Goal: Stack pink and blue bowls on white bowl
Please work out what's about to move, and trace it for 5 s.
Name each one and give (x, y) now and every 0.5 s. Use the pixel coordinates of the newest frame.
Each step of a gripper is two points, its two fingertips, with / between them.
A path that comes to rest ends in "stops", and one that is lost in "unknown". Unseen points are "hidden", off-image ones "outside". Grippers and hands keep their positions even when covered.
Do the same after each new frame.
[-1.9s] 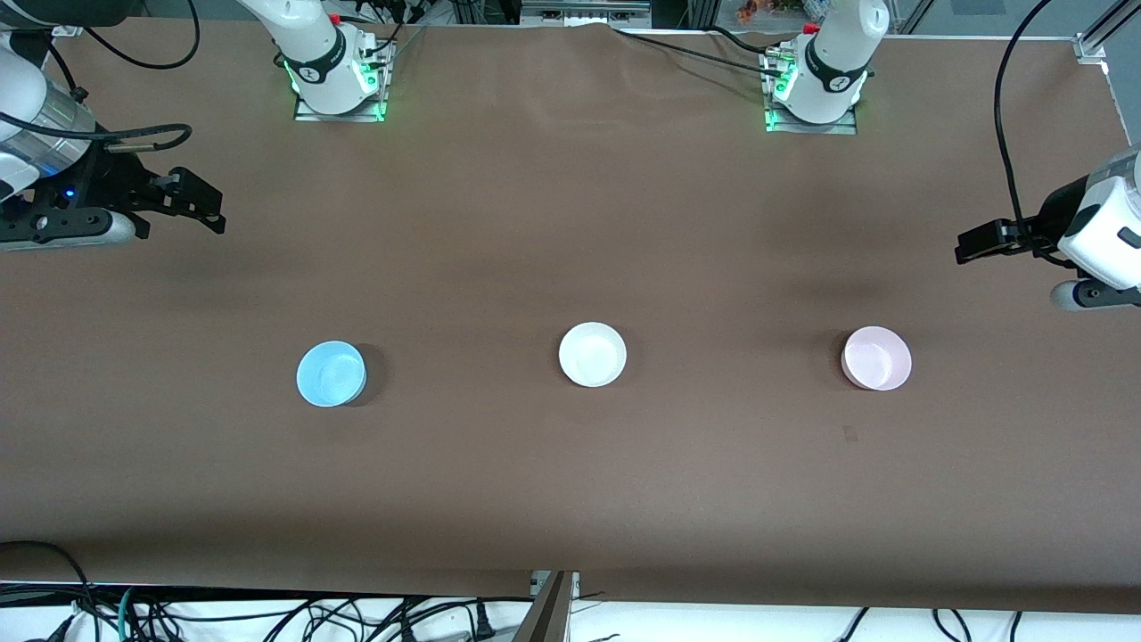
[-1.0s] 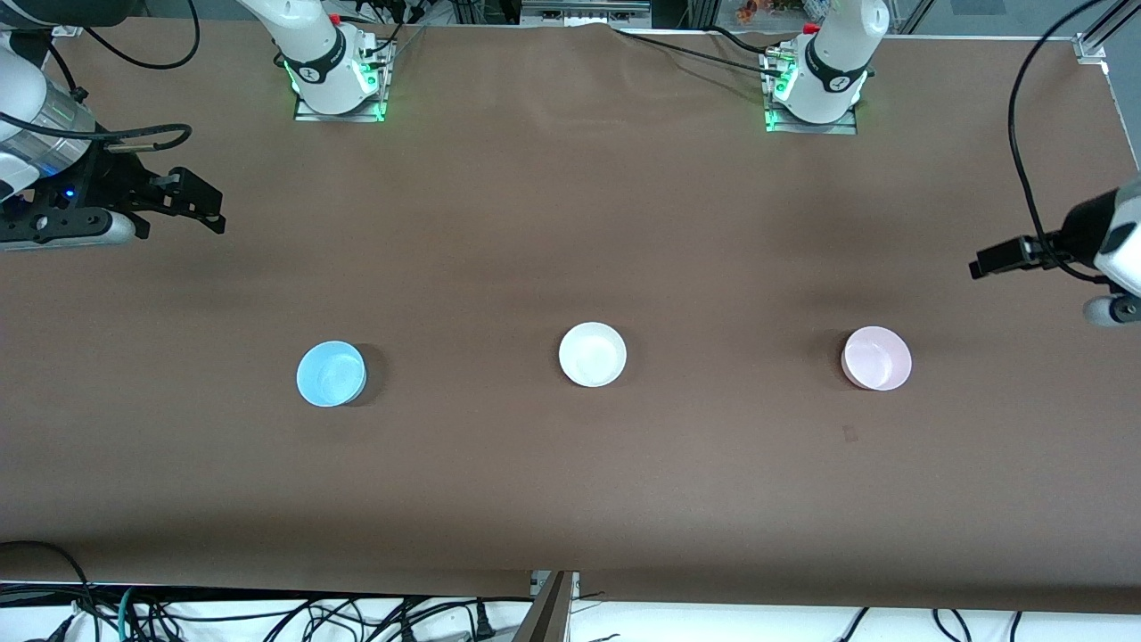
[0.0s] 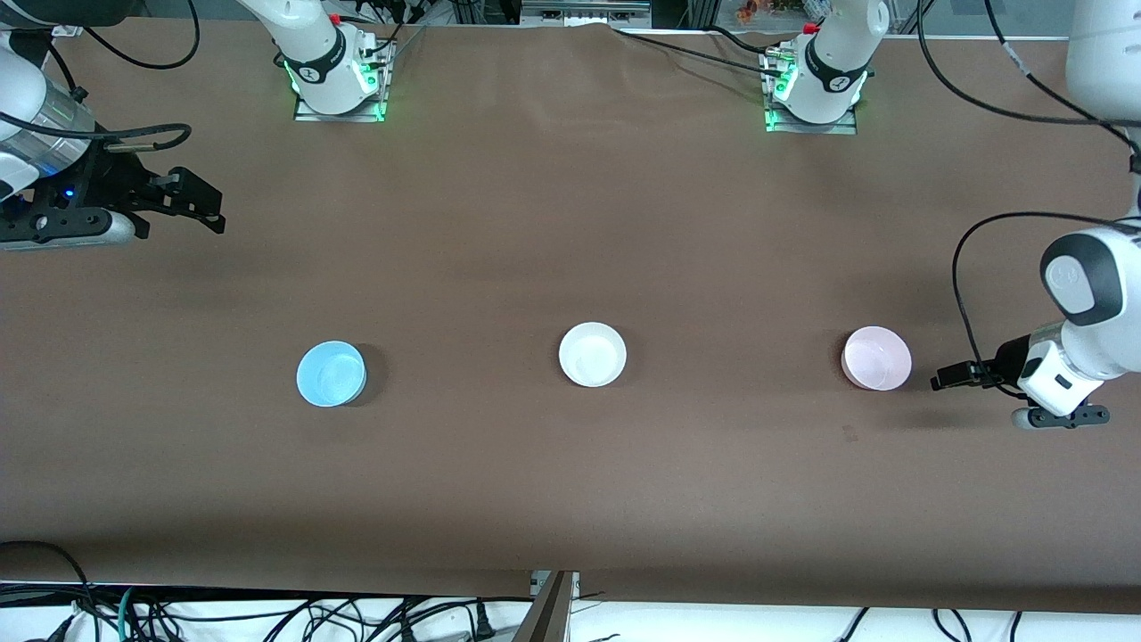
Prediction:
pink bowl: (875, 358) (875, 358) (875, 358) (875, 358) (875, 360) (873, 363) (808, 362) (709, 360) (610, 357) (597, 357) (595, 355)
blue bowl: (332, 374) (332, 374) (332, 374) (332, 374) (332, 374) (332, 374) (332, 377) (334, 381) (335, 385) (352, 374) (416, 346)
robot's left gripper: (935, 384)/(981, 382) (907, 381)/(949, 379) (894, 373)/(930, 371) (894, 366)/(921, 366) (899, 365)/(911, 365) (903, 365)/(904, 365) (861, 381)/(862, 382) (716, 365)/(718, 365) (634, 358)/(636, 358) (626, 357)/(627, 357) (625, 355)/(626, 355)
robot's right gripper: (149, 232)/(218, 228) (150, 234)/(219, 230) (154, 236)/(222, 231) (166, 246)/(232, 241) (188, 266)/(251, 262) (223, 338)/(279, 335) (261, 378)/(310, 376) (288, 385)/(319, 383) (303, 388)/(304, 387) (308, 383)/(310, 383) (386, 350)/(387, 350)

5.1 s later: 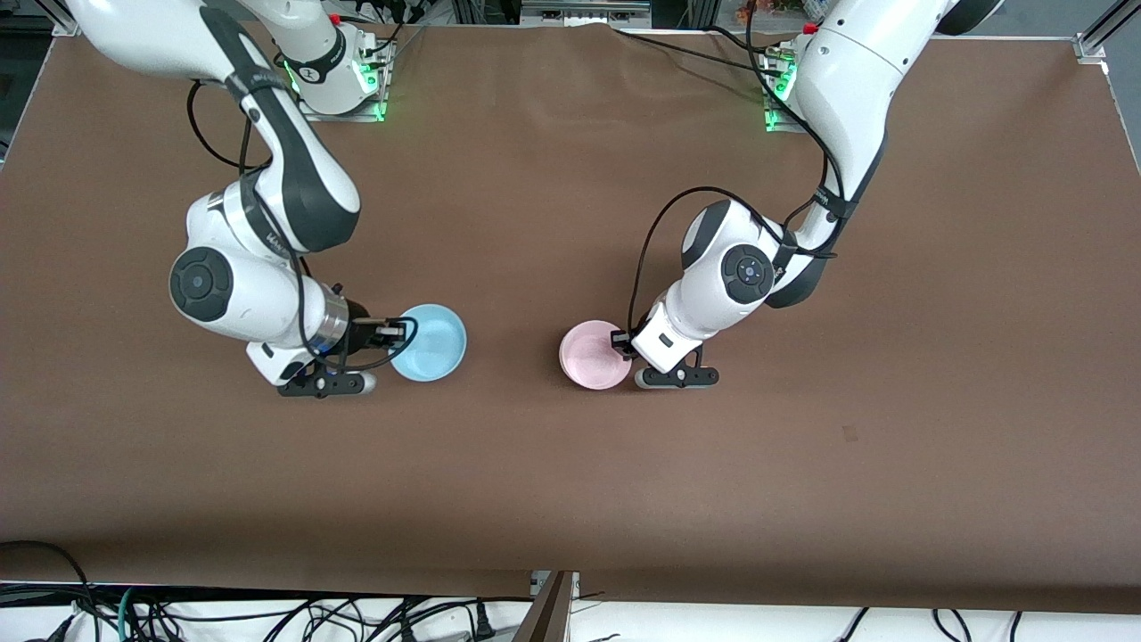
blue bowl: (426, 342) (411, 319) (409, 314) (411, 312) (469, 320) (563, 333) (598, 342) (599, 351) stops
robot's left gripper: (624, 355)/(626, 355) (623, 352)/(624, 352) (623, 351)/(624, 351) (613, 354)/(635, 353) (705, 367)/(754, 358) (888, 292)/(953, 290) (959, 269)/(1026, 261) stops
robot's right gripper: (392, 345)/(393, 345) (370, 318)/(372, 318) (371, 317)/(373, 316) (372, 316)/(373, 316) (410, 318)/(412, 318) (543, 323)/(545, 323) (562, 348)/(563, 349) (565, 345)/(566, 345) (561, 344)/(569, 345) (530, 352)/(573, 361) (405, 352)/(460, 364)

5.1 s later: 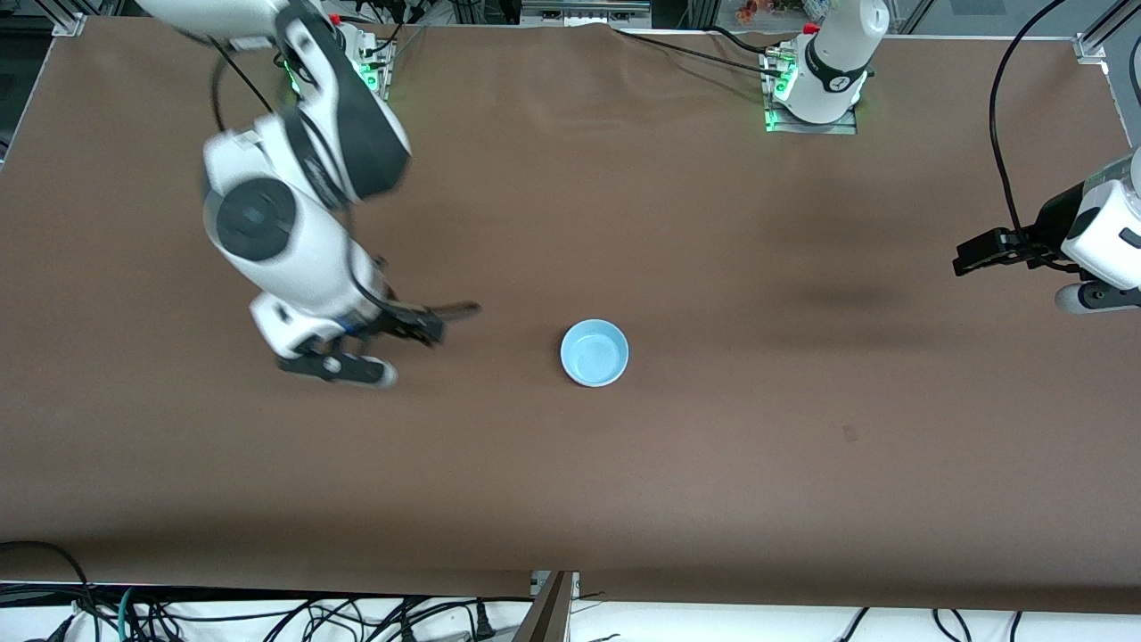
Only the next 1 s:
robot's right gripper: (364, 330)/(424, 339) (187, 226)/(259, 225) (145, 190)/(214, 187)

